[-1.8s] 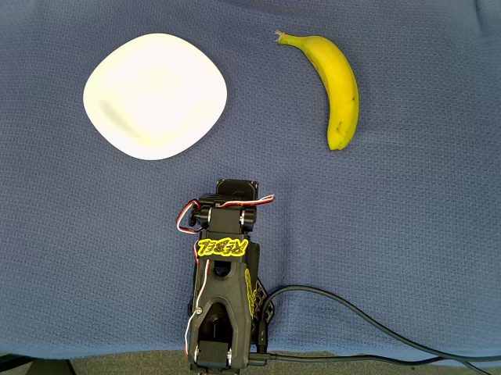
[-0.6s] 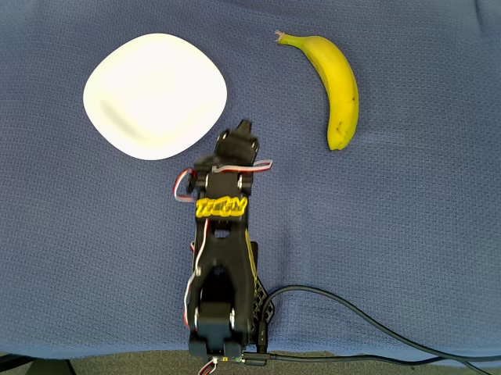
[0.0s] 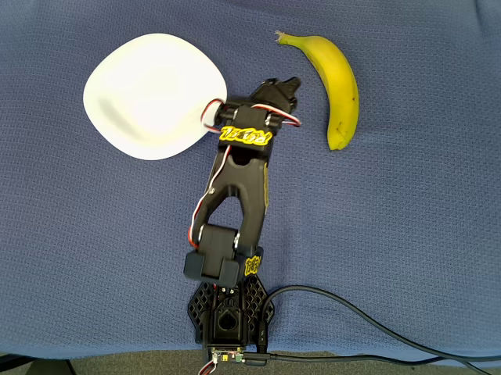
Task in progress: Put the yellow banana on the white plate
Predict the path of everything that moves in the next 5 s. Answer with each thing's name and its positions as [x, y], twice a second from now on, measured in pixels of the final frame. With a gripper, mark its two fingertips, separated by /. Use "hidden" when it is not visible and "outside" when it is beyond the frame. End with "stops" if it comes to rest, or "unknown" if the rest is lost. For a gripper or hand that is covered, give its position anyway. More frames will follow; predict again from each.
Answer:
black robot gripper: [276, 97]/[298, 79] [307, 94]/[342, 91] [323, 95]/[366, 96] [338, 95]/[391, 102] [335, 95]/[387, 102] [321, 90]/[373, 93] [322, 93]/[372, 98] [323, 96]/[372, 103] [326, 96]/[366, 102] [327, 96]/[358, 100] [322, 94]/[351, 99]

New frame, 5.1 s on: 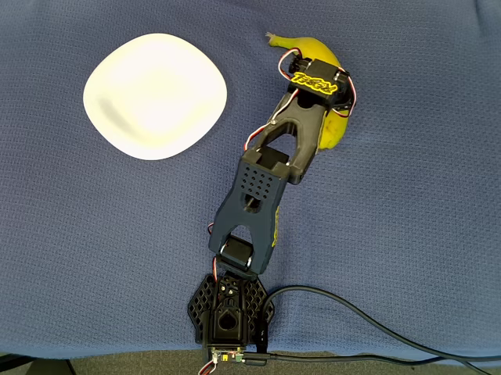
yellow banana: [326, 84] [320, 75] [318, 73] [316, 69] [313, 65] [313, 65] [321, 80] [323, 88] [317, 82] [311, 76] [303, 65]
black robot gripper: [320, 94]/[349, 98] [315, 86]/[345, 90] [312, 84]/[344, 87] [310, 80]/[342, 82] [307, 77]/[339, 77] [308, 78]/[339, 78] [315, 90]/[345, 93] [317, 98]/[346, 99] [311, 92]/[340, 91] [306, 86]/[335, 82] [298, 75]/[327, 68]

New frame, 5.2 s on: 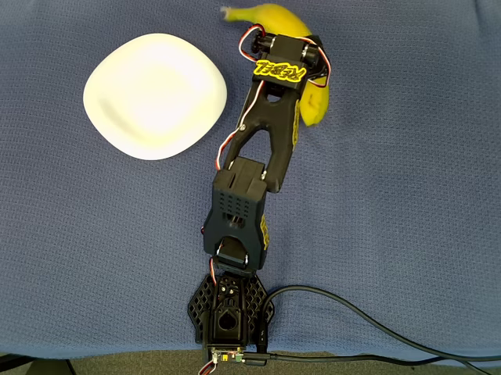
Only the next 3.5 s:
yellow banana: [297, 51] [243, 59] [194, 79] [169, 82] [149, 80] [148, 90] [151, 93] [151, 93]
black robot gripper: [292, 63]/[321, 53] [240, 72]/[262, 50] [202, 92]/[215, 66] [183, 94]/[190, 67] [165, 89]/[171, 61] [168, 94]/[180, 55] [189, 107]/[202, 69] [214, 128]/[222, 101]

